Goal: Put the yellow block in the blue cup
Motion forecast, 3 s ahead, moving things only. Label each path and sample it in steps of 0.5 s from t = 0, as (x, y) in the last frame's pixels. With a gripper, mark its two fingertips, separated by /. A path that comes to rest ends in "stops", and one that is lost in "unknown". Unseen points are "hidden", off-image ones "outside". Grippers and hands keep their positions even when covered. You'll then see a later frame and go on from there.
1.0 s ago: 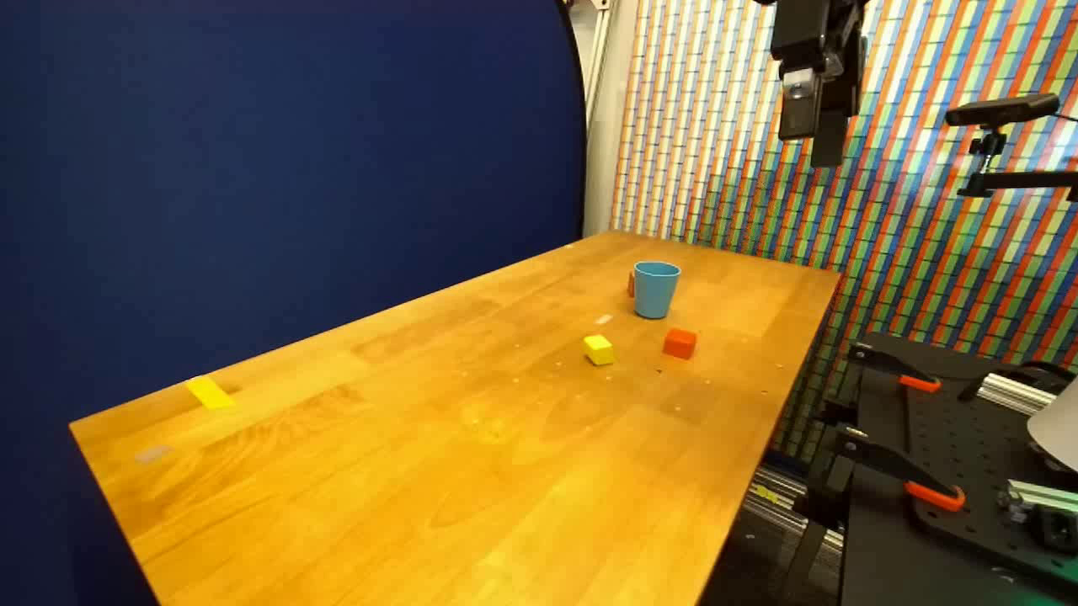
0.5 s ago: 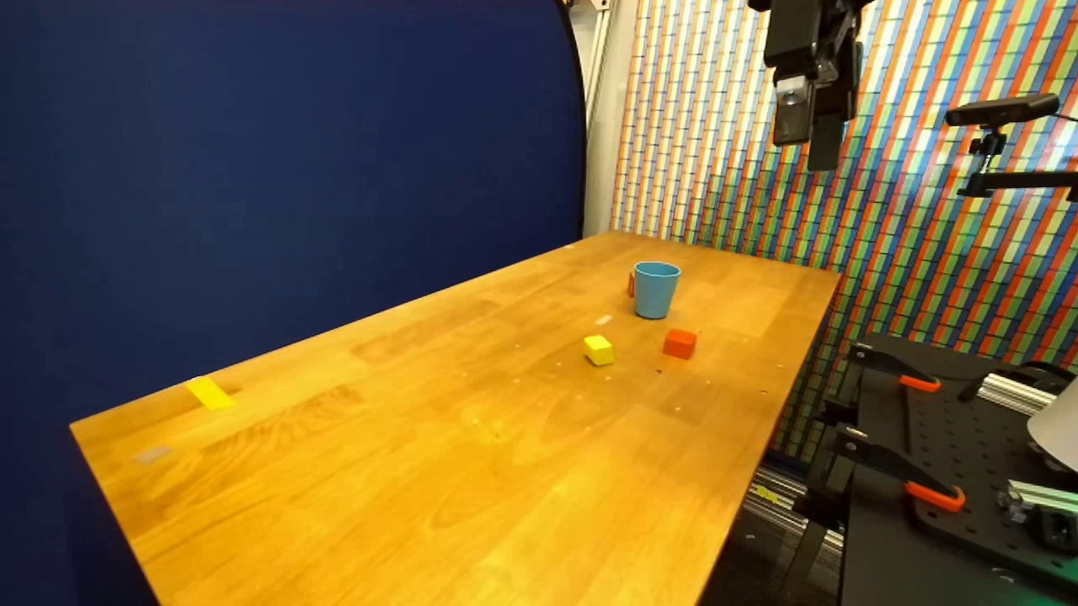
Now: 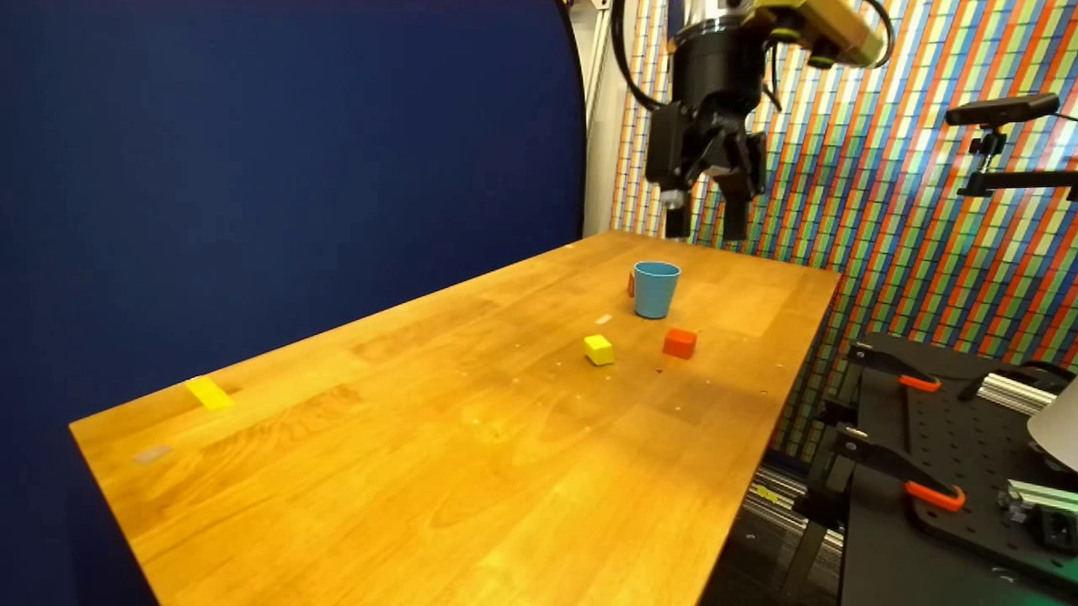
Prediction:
yellow block: (598, 350) (598, 350) (598, 350) (598, 350) (591, 350) (627, 291) (650, 250)
gripper: (734, 239)/(683, 237) (657, 319)/(594, 329) (632, 328)/(572, 339) (622, 351)/(574, 363) (604, 357)/(583, 362) (638, 307)/(616, 309) (663, 248)/(642, 248)

